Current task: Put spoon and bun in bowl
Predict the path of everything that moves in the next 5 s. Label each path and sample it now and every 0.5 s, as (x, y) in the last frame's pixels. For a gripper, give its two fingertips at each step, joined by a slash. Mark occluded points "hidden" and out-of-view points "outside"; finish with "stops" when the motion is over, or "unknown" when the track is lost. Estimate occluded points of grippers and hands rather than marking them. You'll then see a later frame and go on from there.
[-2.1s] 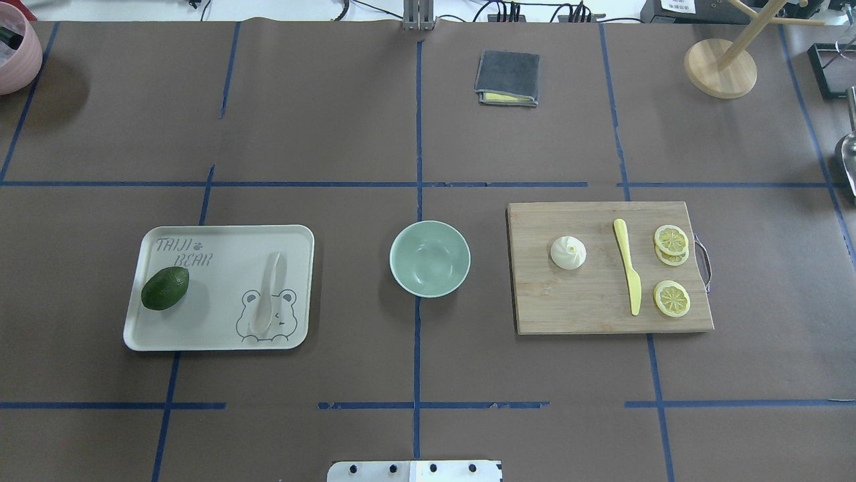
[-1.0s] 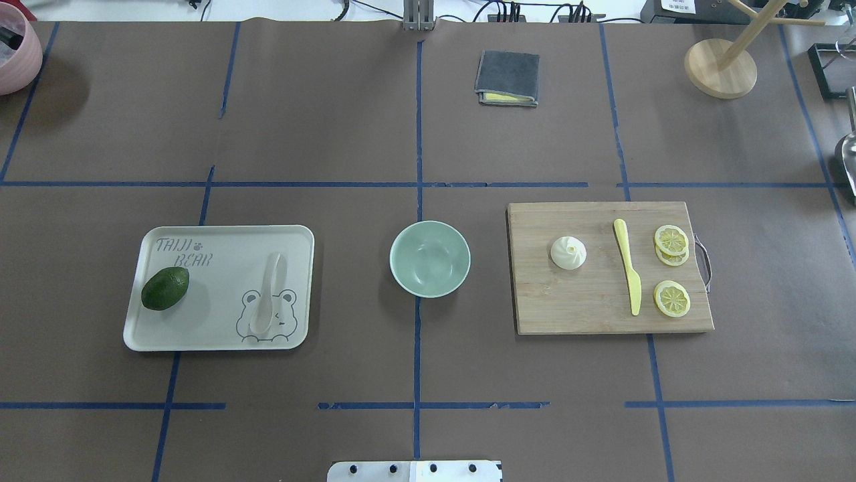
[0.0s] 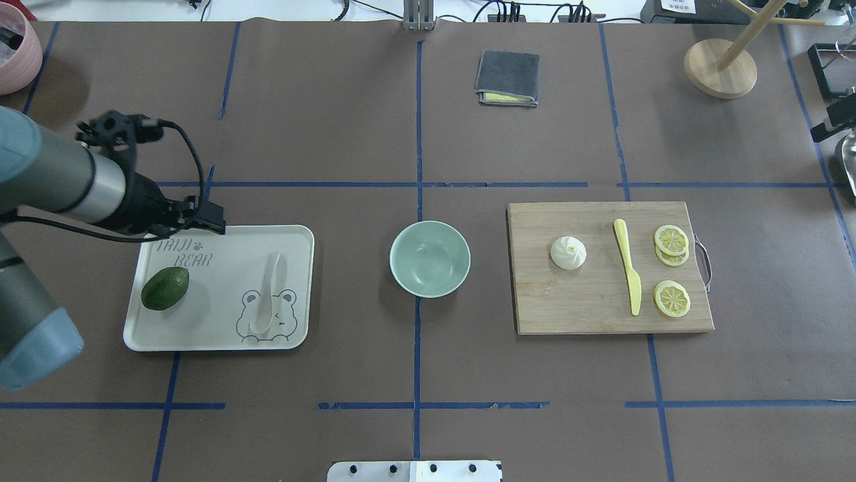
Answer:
white soup spoon: (267, 297) (267, 297) (267, 297) (267, 297) (267, 297) (265, 295) (288, 281) (336, 256) (384, 232) (415, 240) (440, 257)
robot's left gripper: (171, 229)/(221, 227) (226, 261)/(272, 258) (238, 272)/(279, 270) (247, 279)/(283, 278) (256, 281)/(284, 280) (265, 280)/(274, 280) (256, 261)/(265, 260) (300, 217)/(309, 214) (374, 205)/(382, 200) (403, 216)/(411, 211) (429, 238)/(437, 233)
robot's right gripper: (814, 137)/outside (766, 134)/(817, 142) (738, 135)/(789, 146) (732, 133)/(784, 144) (732, 133)/(784, 143) (728, 131)/(780, 142) (702, 136)/(754, 147) (642, 158)/(693, 167) (578, 209)/(627, 215) (556, 234)/(605, 238) (549, 239)/(597, 242)

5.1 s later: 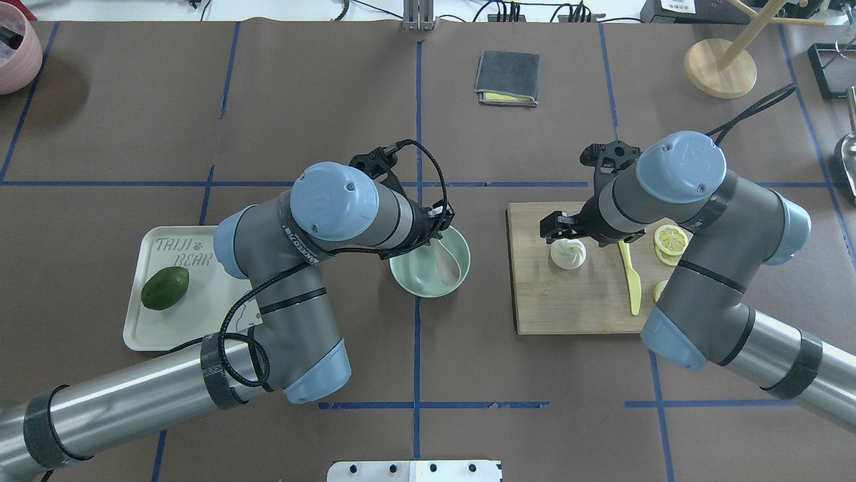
white soup spoon: (444, 260) (439, 251) (435, 242) (433, 244) stops
white steamed bun: (568, 252) (568, 252) (568, 252) (565, 252) (563, 251) (559, 237) (536, 209) (475, 219) (430, 245) (418, 272) (417, 273)
robot's left gripper: (430, 239)/(437, 234) (430, 238)/(437, 233) (420, 223)/(428, 218) (418, 219)/(426, 215) (411, 222)/(434, 209) (395, 221)/(438, 195) (341, 208)/(388, 187) (259, 171)/(312, 160) (158, 126)/(215, 125) (65, 107)/(124, 116) outside
robot's right gripper: (549, 239)/(596, 242) (548, 241)/(587, 243) (547, 240)/(584, 242) (561, 242)/(566, 242) (562, 240)/(565, 241) (565, 224)/(567, 224) (541, 196)/(544, 197) (473, 205)/(475, 206) (430, 228)/(434, 228) (413, 225)/(445, 230) (437, 199)/(492, 206)

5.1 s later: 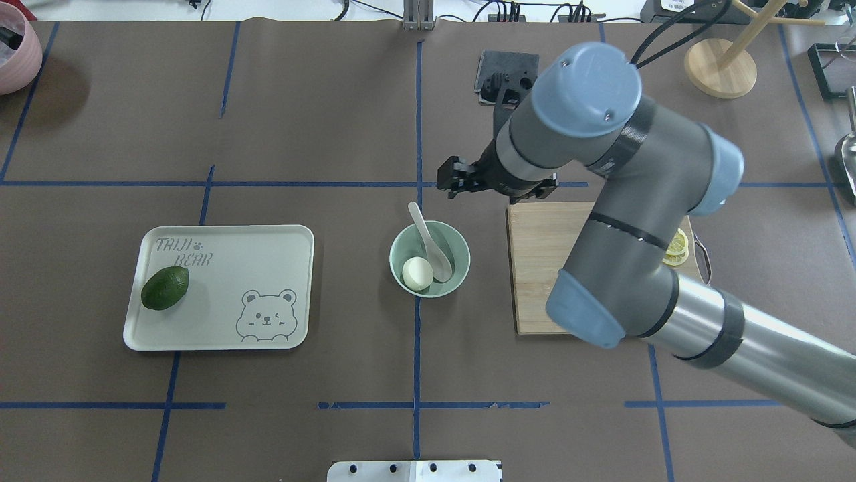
robot's right gripper: (452, 193)/(508, 198) (597, 151)/(652, 143) (750, 145)/(800, 131) (854, 150)/outside outside outside outside outside stops

